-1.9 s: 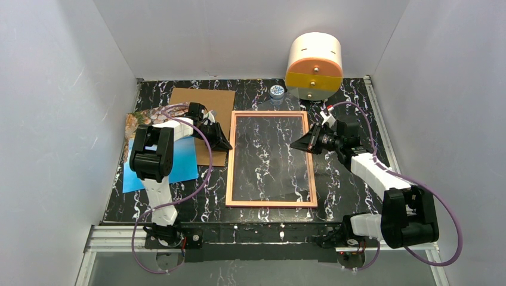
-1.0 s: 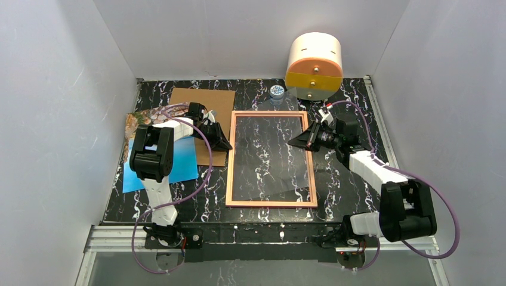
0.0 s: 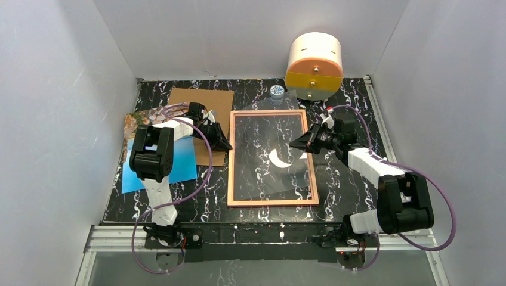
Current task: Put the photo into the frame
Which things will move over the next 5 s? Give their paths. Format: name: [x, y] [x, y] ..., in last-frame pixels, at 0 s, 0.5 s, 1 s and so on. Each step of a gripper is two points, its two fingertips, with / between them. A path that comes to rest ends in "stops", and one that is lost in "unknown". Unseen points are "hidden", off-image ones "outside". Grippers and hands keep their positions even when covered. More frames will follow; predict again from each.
clear glazing sheet: [271, 147] [271, 153] [271, 156] stops
robot's left gripper: [229, 150]/[231, 149] [229, 150]/[231, 149] [229, 150]/[231, 149] [229, 150]/[231, 149] [229, 150]/[231, 149] [229, 150]/[232, 149] [224, 148]/[232, 144] [182, 129]/[194, 123] [161, 161]/[164, 159] [166, 173]/[168, 171] [166, 173]/[168, 171]
robot's right gripper: [290, 144]/[290, 144] [291, 149]/[294, 151] [287, 147]/[299, 156] [292, 152]/[306, 162] [297, 153]/[313, 164] [301, 159]/[315, 166] [303, 144]/[317, 151] [244, 142]/[256, 149] [201, 162]/[212, 166] [186, 166]/[196, 169] [179, 165]/[192, 170]

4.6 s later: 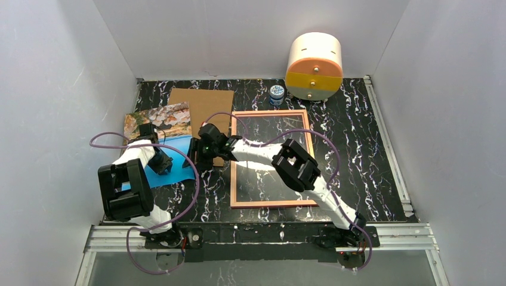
blue landscape photo with white back: [160, 146] [159, 146] [159, 146] [160, 145] [164, 142] [195, 119] [228, 92] [249, 79] [251, 86] [250, 91] [247, 89]
robot's left gripper: [166, 173]/[168, 171] [166, 173]/[168, 171] [166, 173]/[168, 172] [166, 173]/[168, 171] [156, 158]/[164, 151] [159, 124]/[173, 112] [166, 93]/[179, 81] [192, 64]/[205, 71] [218, 72]/[223, 88] [220, 79]/[222, 83] [220, 78]/[221, 79]
robot's right gripper: [184, 167]/[194, 169] [180, 164]/[192, 169] [185, 153]/[194, 158] [184, 159]/[188, 161] [188, 156]/[188, 156] [219, 98]/[219, 98] [240, 70]/[240, 70] [258, 55]/[258, 55] [258, 59]/[258, 59] [255, 63]/[255, 63] [258, 56]/[258, 78]

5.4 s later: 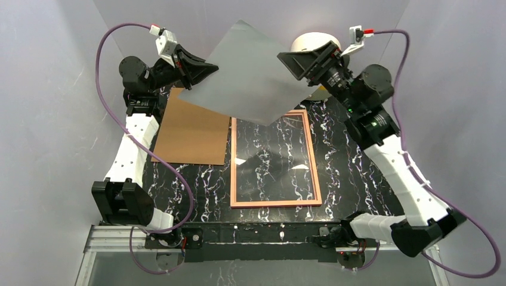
blue landscape photo with white back: [248, 77] [249, 80] [250, 87] [248, 95] [249, 102] [261, 125] [276, 152] [276, 152] stops
robot's left gripper: [218, 64]/[218, 65] [219, 72]/[220, 73] [219, 68]/[219, 70] [220, 70]/[220, 71] [220, 71]/[220, 72] [208, 61]/[220, 76] [178, 89]/[200, 86] [197, 126]/[211, 119] [208, 145]/[218, 137] [216, 154]/[226, 146] [213, 147]/[225, 140]
robot's right gripper: [280, 53]/[290, 57] [267, 69]/[284, 49] [267, 90]/[275, 77] [273, 105]/[275, 101] [269, 106]/[270, 104] [275, 123]/[275, 123] [296, 143]/[296, 143] [294, 151]/[294, 151] [294, 143]/[294, 143] [290, 144]/[291, 144] [289, 139]/[303, 144]

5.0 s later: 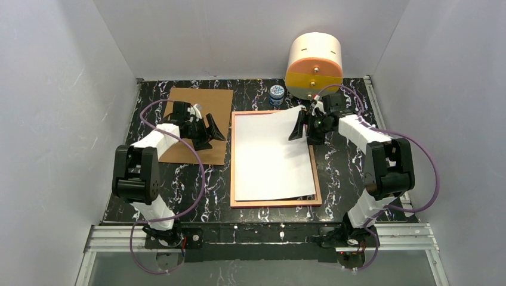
brown backing board: [195, 126] [195, 126] [195, 126] [194, 126] [194, 126] [194, 126] [201, 128] [208, 130] [215, 131] [212, 127] [209, 122]
robot's left gripper: [212, 146]/[225, 139] [196, 130]/[213, 125] [156, 133]/[174, 125] [149, 140]/[164, 129] [152, 144]/[166, 134] [155, 144]/[164, 137] [153, 145]/[160, 139] [170, 154]/[176, 147] [184, 168]/[190, 161] stops
robot's right gripper: [290, 139]/[304, 143] [297, 130]/[312, 135] [238, 129]/[250, 136] [213, 146]/[226, 153] [213, 147]/[227, 155] [211, 147]/[224, 155] [209, 135]/[220, 143] [213, 129]/[223, 135] [246, 142]/[254, 146] [240, 135]/[243, 137] [239, 133]/[239, 133]

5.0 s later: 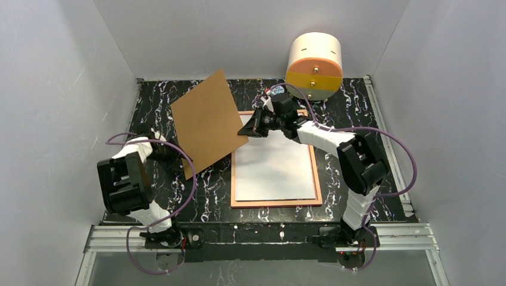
brown backing board: [209, 123] [216, 109] [220, 103] [218, 101] [220, 93] [225, 90] [229, 87] [225, 90] [227, 96] [226, 90] [229, 90]
robot's left gripper: [184, 169]/[192, 160] [171, 136]/[185, 121] [191, 138]/[194, 121] [195, 123]/[193, 115] [193, 109]/[191, 101] [194, 104]/[189, 91] [196, 105]/[192, 96] [202, 106]/[201, 105] [203, 107]/[203, 106] [203, 102]/[203, 100] [206, 101]/[205, 100]
robot's right gripper: [239, 133]/[239, 133] [247, 107]/[247, 107] [250, 103]/[250, 103] [252, 105]/[252, 105] [254, 102]/[254, 102] [259, 99]/[259, 99] [263, 96]/[263, 96] [262, 98]/[262, 98] [268, 94]/[271, 104] [275, 87]/[288, 86] [244, 120]/[250, 101]

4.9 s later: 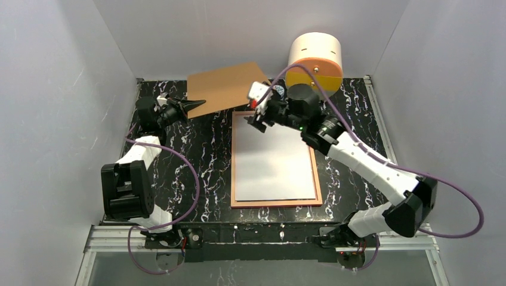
brown backing board: [229, 89] [227, 94] [226, 99] [227, 91] [230, 88] [223, 106] [221, 111] [221, 111] [221, 111] [219, 111] [216, 107]
robot's left gripper: [206, 101]/[205, 100] [206, 102]/[205, 101] [206, 103]/[204, 98] [203, 92]/[199, 78] [202, 96]/[202, 95] [203, 104]/[203, 103] [193, 117]/[200, 105] [185, 139]/[197, 129] [184, 140]/[195, 132] [184, 139]/[194, 132] [182, 139]/[191, 133]
robot's right gripper: [244, 117]/[252, 97] [249, 111]/[249, 106] [249, 102]/[249, 102] [249, 95]/[249, 95] [242, 109]/[245, 97] [228, 121]/[230, 103] [243, 105]/[258, 100] [251, 125]/[266, 130] [245, 117]/[255, 123] [246, 120]/[251, 123] [244, 116]/[245, 116]

